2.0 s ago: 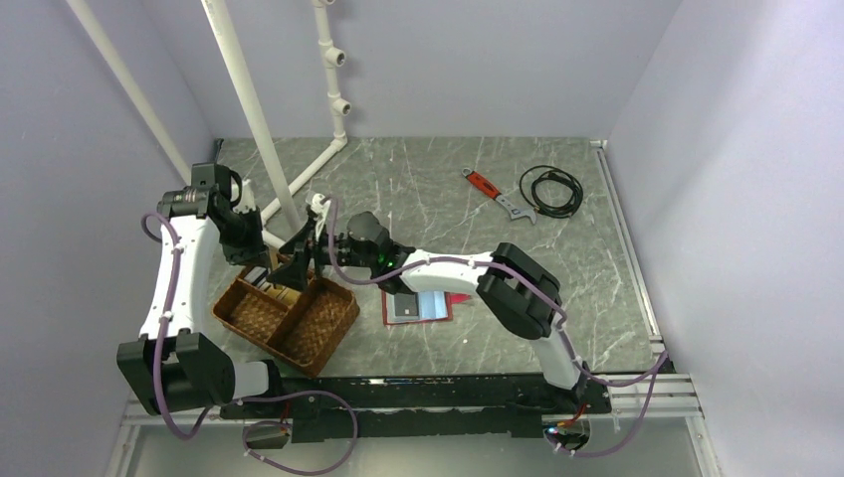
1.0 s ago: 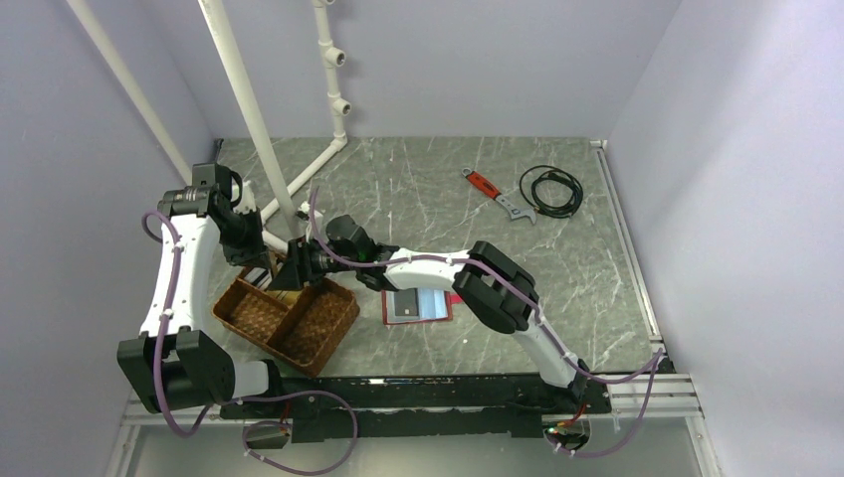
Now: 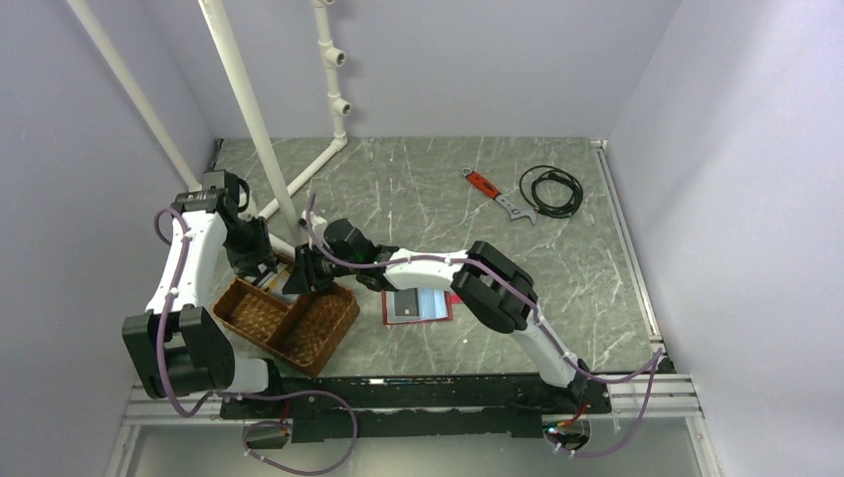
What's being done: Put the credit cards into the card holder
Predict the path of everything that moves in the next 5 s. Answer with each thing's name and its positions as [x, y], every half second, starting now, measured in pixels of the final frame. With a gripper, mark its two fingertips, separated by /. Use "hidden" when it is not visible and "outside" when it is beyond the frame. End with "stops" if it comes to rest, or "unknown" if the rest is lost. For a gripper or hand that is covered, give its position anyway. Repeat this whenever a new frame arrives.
robot's left gripper: [263, 275]/[275, 270] [273, 277]/[288, 269] [274, 276]/[290, 273] [278, 266]/[292, 267] [281, 267]/[293, 268] [282, 274]/[294, 275] [287, 276]/[290, 277] [284, 274]/[284, 274] [261, 259]/[261, 259] [255, 261]/[255, 261] [254, 268]/[254, 268]
robot's right gripper: [283, 292]/[288, 289] [308, 260]/[317, 254] [333, 272]/[341, 267] [368, 274]/[375, 268] [368, 275]/[374, 268] [367, 276]/[373, 269] [367, 278]/[372, 272] [366, 279]/[372, 272] [365, 284]/[371, 279] [328, 293]/[339, 273] [287, 298]/[293, 277]

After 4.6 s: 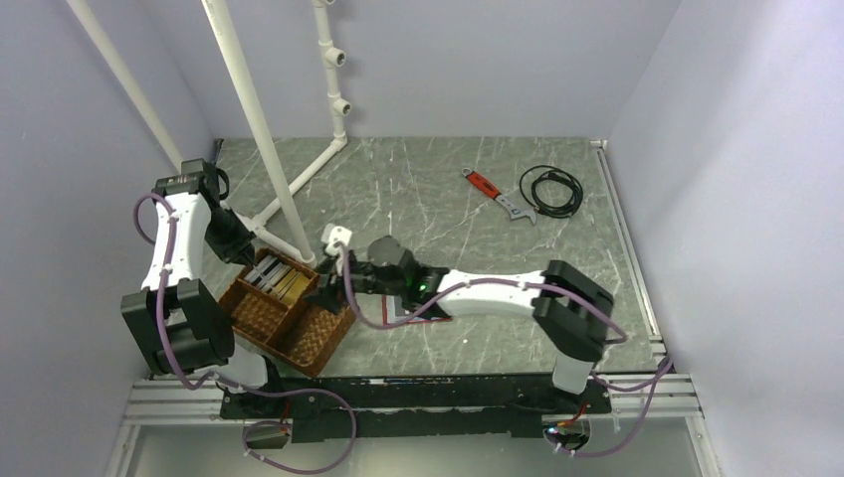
silver credit card with black stripe: [272, 274] [271, 274] [269, 274] [266, 277] [269, 275] [290, 265] [372, 240] [401, 268] [415, 279] [414, 278] [399, 286]
robot's left gripper: [255, 264]/[255, 264] [255, 269]/[255, 269] [260, 267]/[260, 267] [260, 266]/[260, 266] [250, 278]/[260, 269] [237, 276]/[263, 255] [247, 253]/[270, 238] [357, 280]/[373, 286] [395, 277]/[401, 279] [409, 282]/[409, 282] [390, 282]/[390, 282]
robot's right gripper: [304, 298]/[314, 272] [283, 294]/[290, 272] [273, 288]/[279, 265] [273, 277]/[273, 276] [275, 279]/[275, 279] [291, 273]/[291, 273] [391, 230]/[391, 230] [421, 273]/[421, 273] [424, 268]/[424, 268] [424, 267]/[424, 267] [424, 289]/[434, 288]

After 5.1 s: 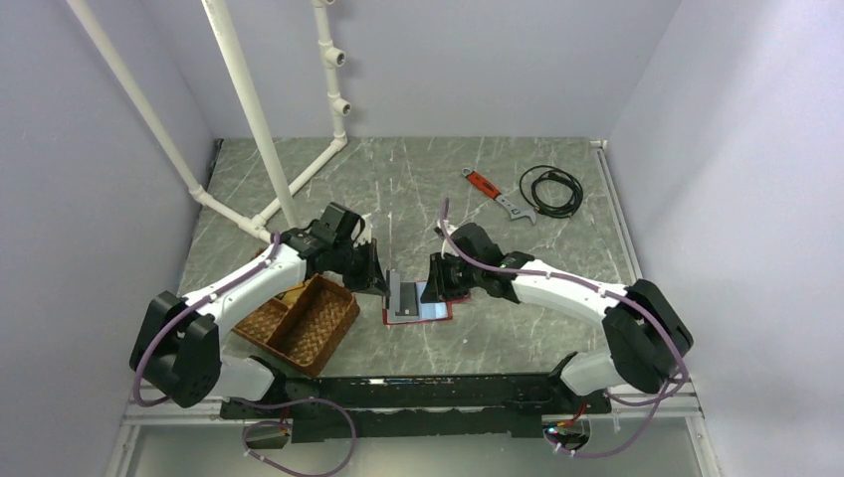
silver credit card with black stripe: [393, 289] [400, 296] [410, 299] [413, 303] [413, 302] [417, 299] [418, 298] [419, 298] [424, 299] stops
robot's left gripper: [389, 293]/[389, 293] [398, 299]/[398, 299] [408, 303]/[408, 303] [408, 303]/[408, 303] [410, 303]/[410, 303] [413, 299]/[413, 299] [414, 298]/[414, 298] [415, 299]/[415, 299] [419, 301]/[420, 301] [418, 302]/[425, 300] [423, 304]/[433, 301]
robot's right gripper: [422, 299]/[426, 298] [424, 301]/[425, 301] [437, 303]/[437, 303] [440, 303]/[440, 303] stops

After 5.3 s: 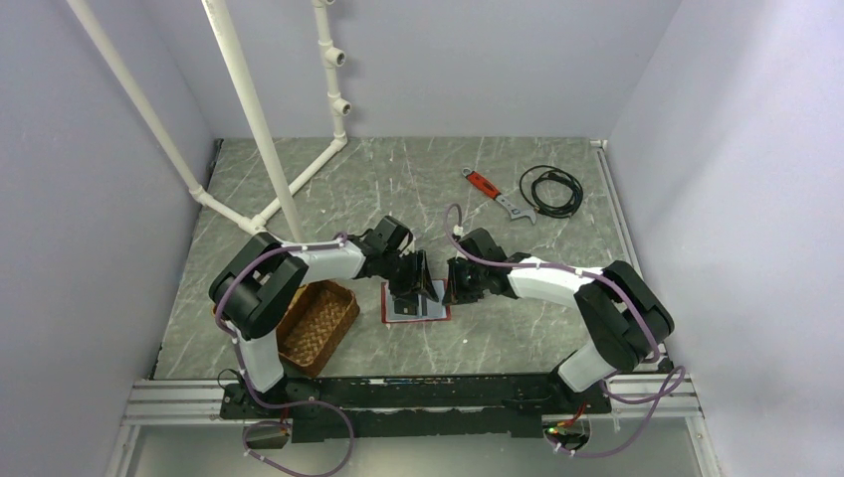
red card holder: [415, 300] [411, 302] [413, 302] [419, 302] [429, 301] [423, 302] [422, 302] [428, 299] [442, 297] stops
robot's left gripper: [423, 304]/[437, 300] [406, 301]/[430, 296] [370, 291]/[402, 287] [380, 300]/[410, 295] [409, 288]/[429, 281] [434, 293]/[455, 285] [383, 287]/[411, 278] [393, 305]/[418, 299] [422, 289]/[438, 284] [446, 292]/[458, 287] [450, 295]/[454, 294]
robot's right gripper: [444, 302]/[444, 302] [447, 299]/[448, 299] [451, 295]/[469, 293] [458, 298]/[466, 298] [460, 298]/[460, 298] [466, 298]/[470, 299] [470, 300]/[470, 300] [469, 300]/[470, 300] [469, 300]/[469, 300] [472, 298]/[472, 298] [464, 288]/[481, 290]

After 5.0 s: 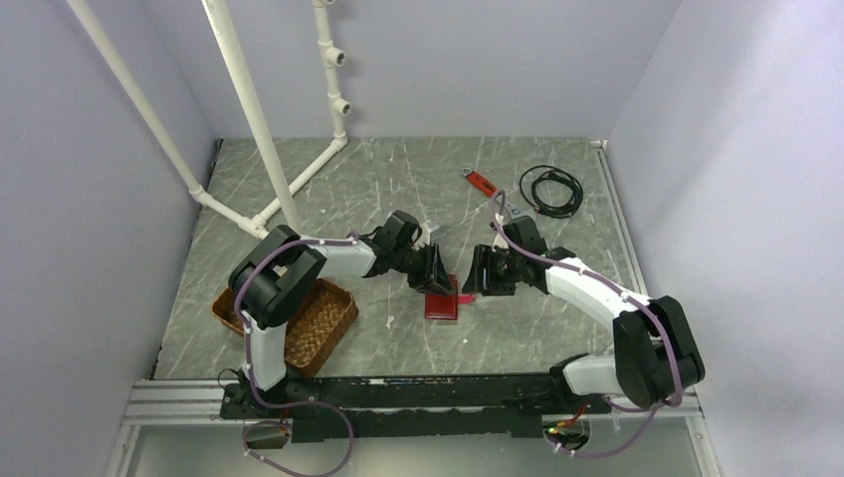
robot's right gripper: [464, 290]/[482, 292] [452, 277]/[462, 279] [453, 280]/[453, 280] [452, 279]/[452, 279] [468, 280]/[479, 280] [475, 288]/[478, 288] [471, 290]/[472, 290] [456, 291]/[457, 291] [450, 294]/[450, 294] stops

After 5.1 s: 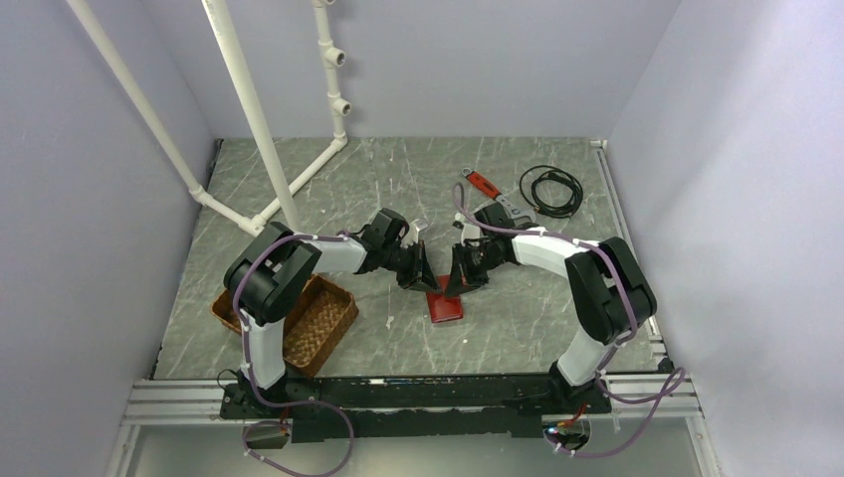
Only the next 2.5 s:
red card holder: [444, 299] [444, 299] [445, 299] [462, 297] [533, 289] [543, 290]
robot's left gripper: [441, 292]/[441, 292] [439, 292]/[441, 291] [408, 255]/[423, 254] [383, 261]/[400, 262] [381, 259]/[399, 261] [325, 180]/[351, 200]
robot's right gripper: [445, 296]/[445, 296] [440, 297]/[443, 298] [428, 287]/[462, 278] [440, 291]/[460, 288] [531, 277]/[556, 288] [596, 190]/[643, 206]

